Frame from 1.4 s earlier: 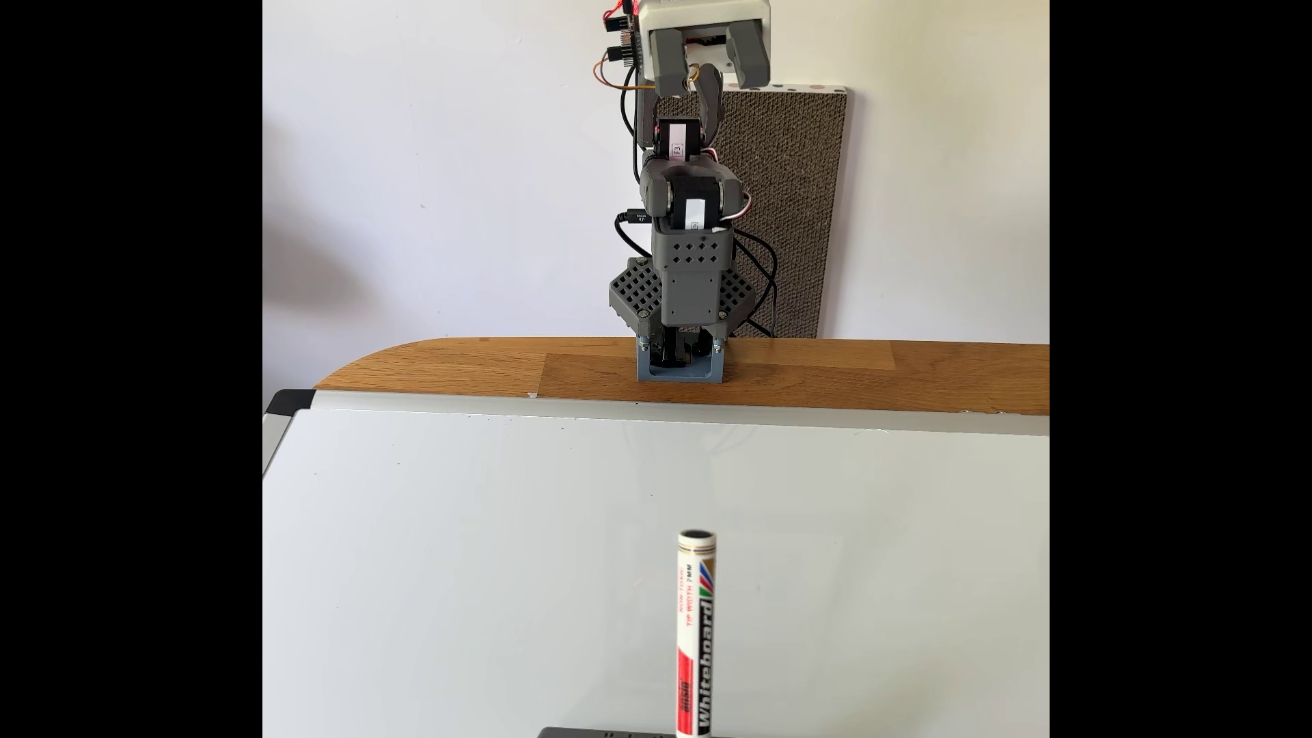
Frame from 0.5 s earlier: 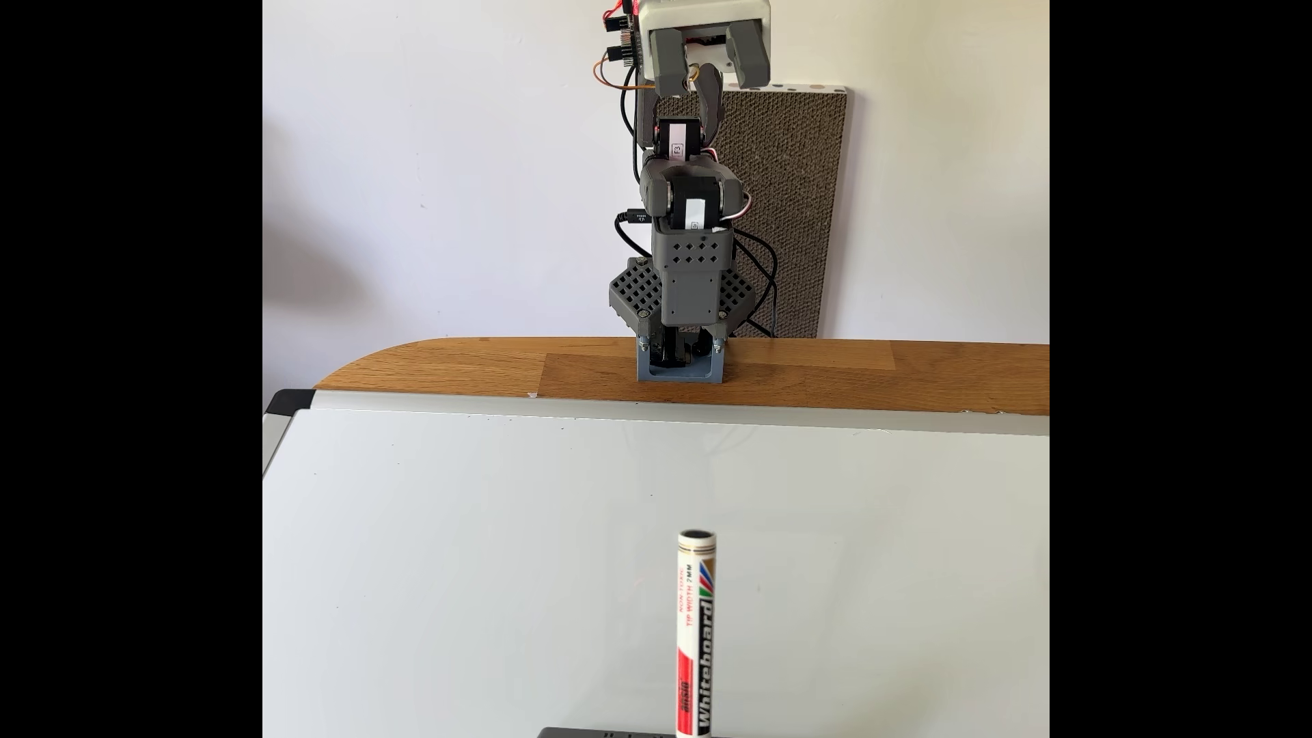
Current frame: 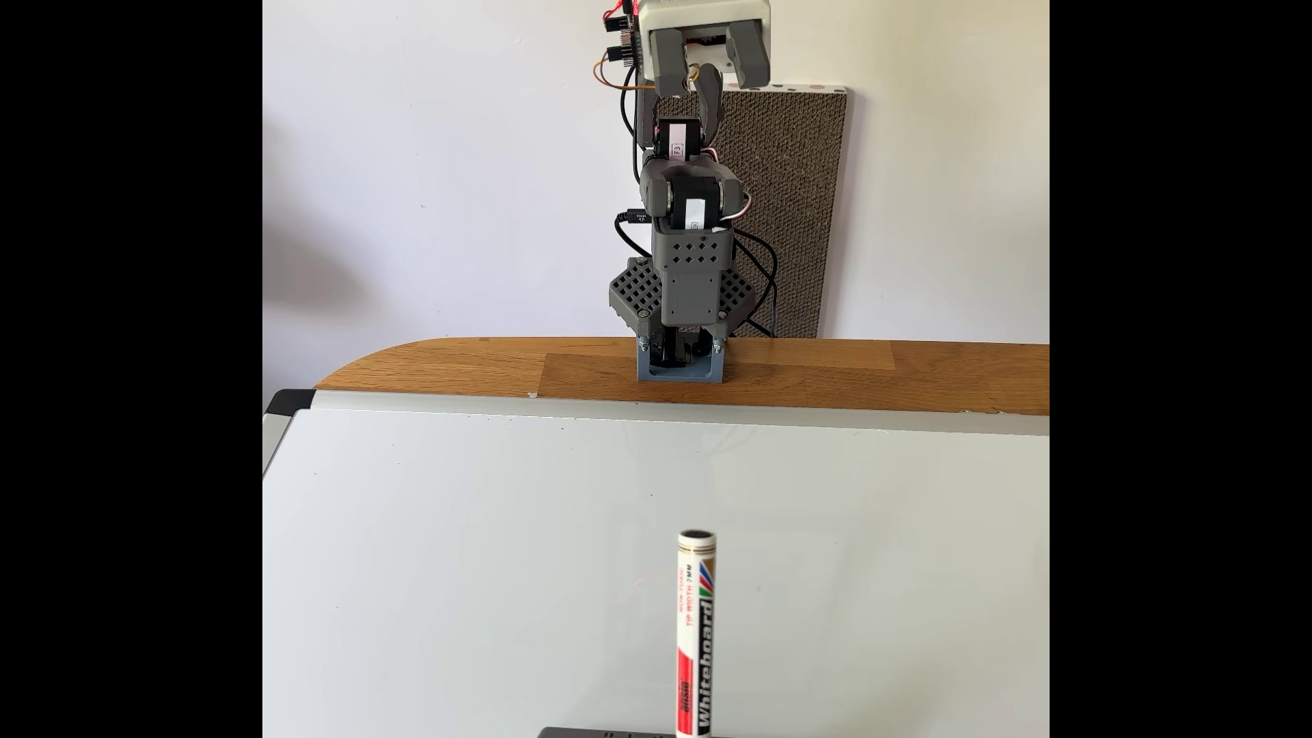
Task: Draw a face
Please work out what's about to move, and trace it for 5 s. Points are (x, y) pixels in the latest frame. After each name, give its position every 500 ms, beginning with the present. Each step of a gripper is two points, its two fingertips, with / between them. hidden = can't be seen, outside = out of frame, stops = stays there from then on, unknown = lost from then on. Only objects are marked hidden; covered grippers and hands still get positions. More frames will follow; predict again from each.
gripper: (706, 84)/outside (706, 86)/outside (723, 109)/outside (694, 290)/(746, 238) (710, 393)/(790, 396) (717, 468)/(801, 522) (710, 501)/(788, 576) (691, 508)/(752, 595) (695, 504)/(759, 608) (710, 508)/(782, 620) (709, 531)/(766, 631)

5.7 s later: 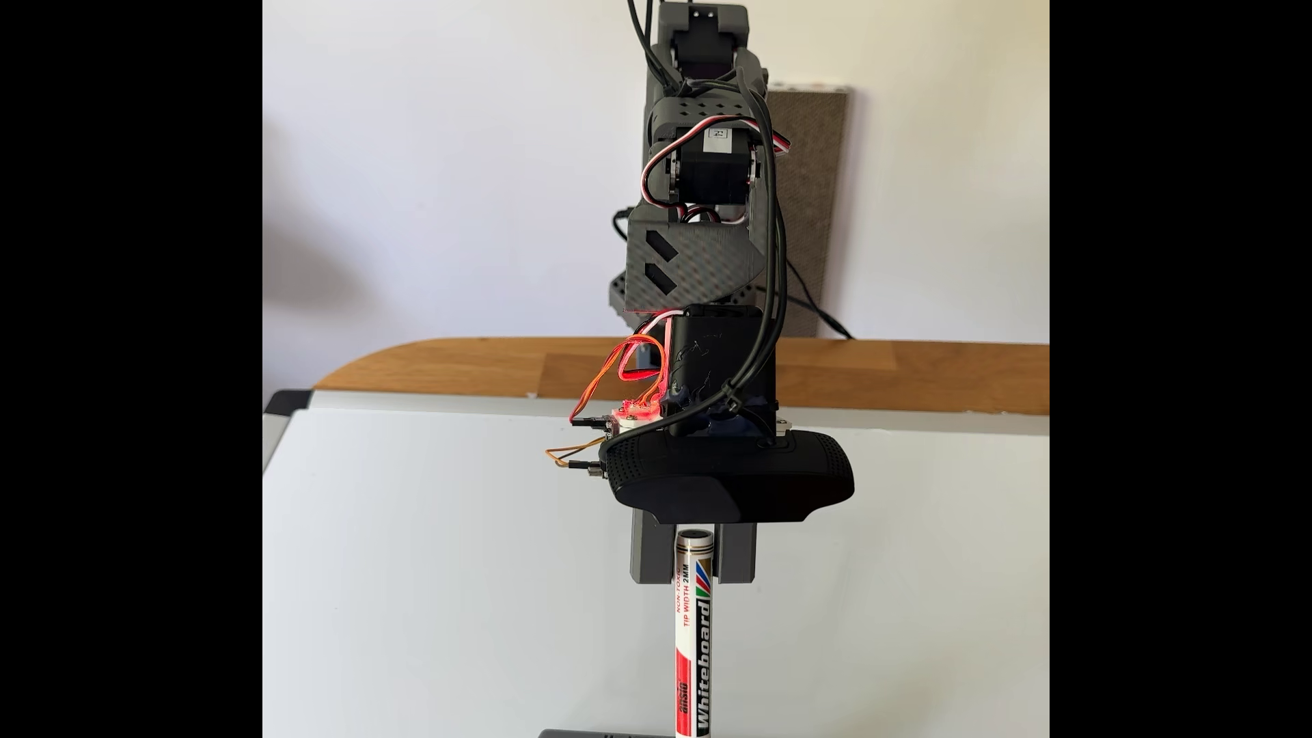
whiteboard marker: (695, 668) (696, 668) (697, 668) (696, 668) (695, 668) (695, 668) (693, 660) (695, 609) (764, 504) (833, 398) (828, 437)
gripper: (710, 565)/(746, 629) (710, 570)/(740, 623) (710, 568)/(739, 624) (710, 572)/(730, 611) (709, 570)/(714, 578) (709, 567)/(710, 569) (710, 563)/(710, 565) (710, 516)/(710, 518) (712, 359)/(713, 359) (836, 304)/(840, 303) (813, 383)/(816, 382)

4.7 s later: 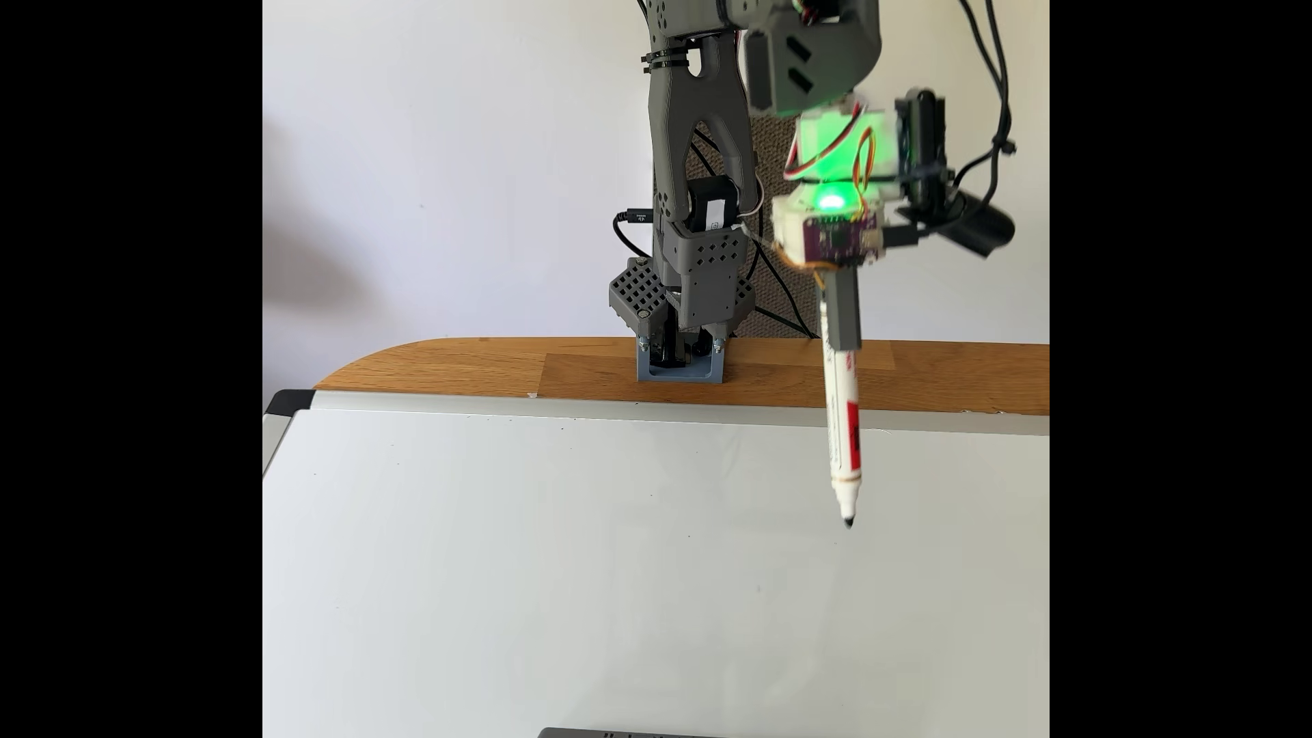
whiteboard marker: (843, 400) (818, 461) (808, 480) (802, 493) (792, 475) (761, 467) (722, 478) (683, 488) (681, 484) (679, 447) (724, 392)
gripper: (831, 334)/(834, 333) (812, 393)/(815, 393) (802, 413)/(805, 413) (802, 432)/(806, 432) (787, 417)/(790, 416) (786, 386)/(789, 386) (702, 406)/(706, 405) (687, 421)/(690, 421) (680, 412)/(683, 412) (680, 380)/(683, 380) (717, 316)/(720, 316)

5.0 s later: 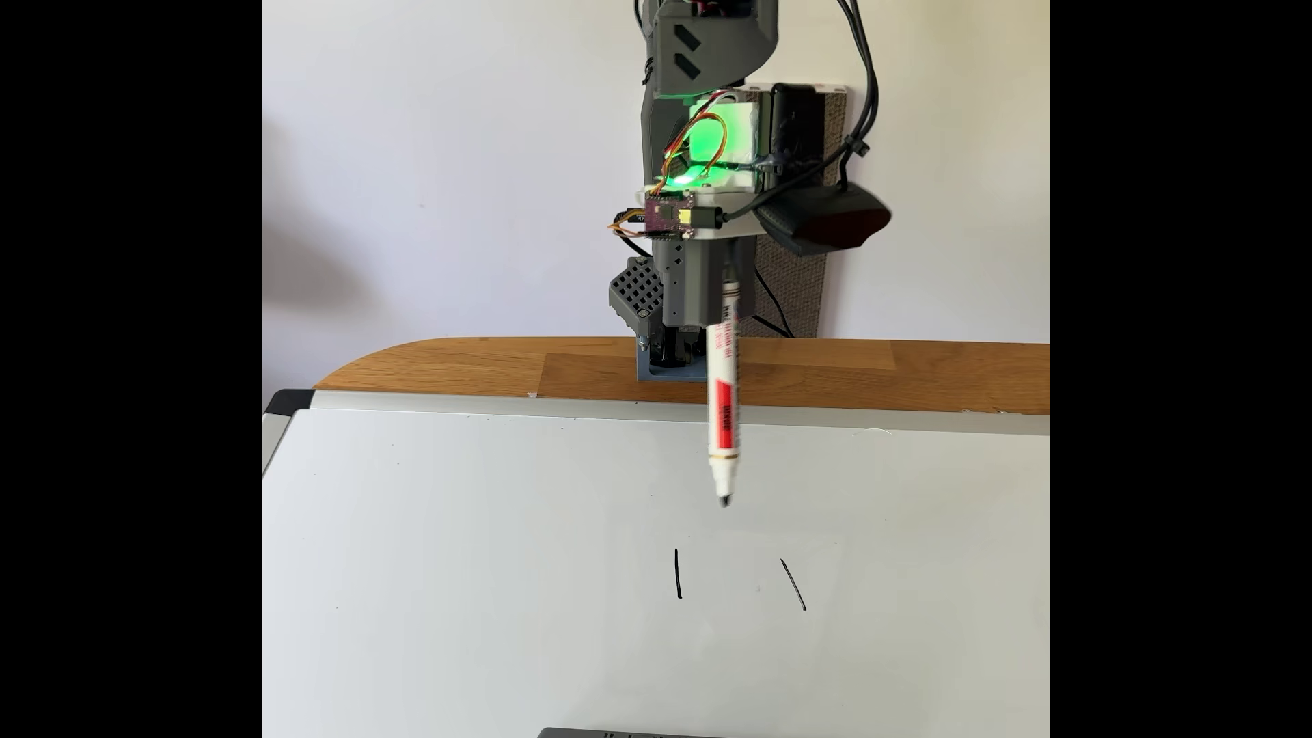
whiteboard marker: (724, 392) (828, 338) (847, 402) (772, 422) (697, 443) (643, 456) (672, 438) (701, 420) (727, 296) (729, 205) (723, 168)
gripper: (717, 316)/(720, 316) (816, 264)/(818, 264) (843, 317)/(845, 318) (825, 357)/(826, 358) (742, 378)/(743, 379) (636, 378)/(636, 379) (610, 379)/(610, 381) (705, 343)/(705, 343) (721, 235)/(722, 233) (716, 177)/(717, 175) (717, 212)/(717, 210)

